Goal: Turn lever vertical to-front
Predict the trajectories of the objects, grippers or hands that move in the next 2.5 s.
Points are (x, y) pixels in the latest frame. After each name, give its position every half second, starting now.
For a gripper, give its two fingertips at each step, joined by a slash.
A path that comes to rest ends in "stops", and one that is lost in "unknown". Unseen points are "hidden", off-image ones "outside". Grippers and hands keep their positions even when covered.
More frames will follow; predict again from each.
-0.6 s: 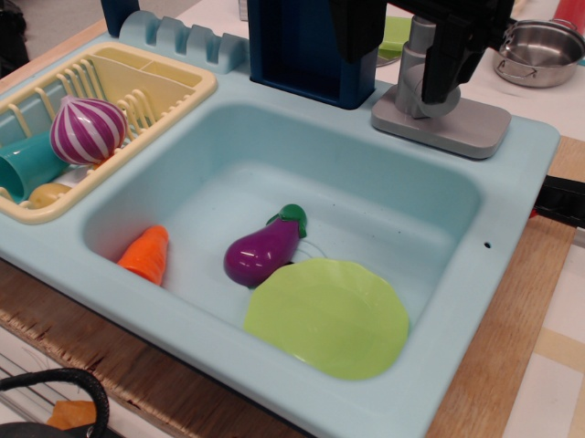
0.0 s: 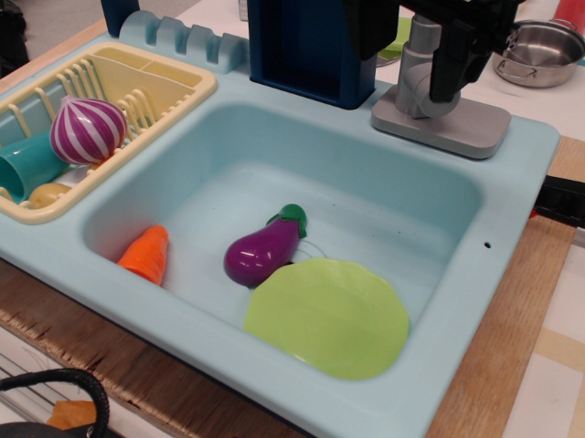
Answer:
gray faucet lever: (441, 80) (441, 80) (440, 81) (437, 84) (435, 87) (433, 89)
black robot gripper: (367, 57)/(441, 99) (405, 43)/(475, 87) (423, 40)/(485, 81) (412, 53)/(458, 83) (400, 66)/(430, 86) (391, 77)/(408, 88)

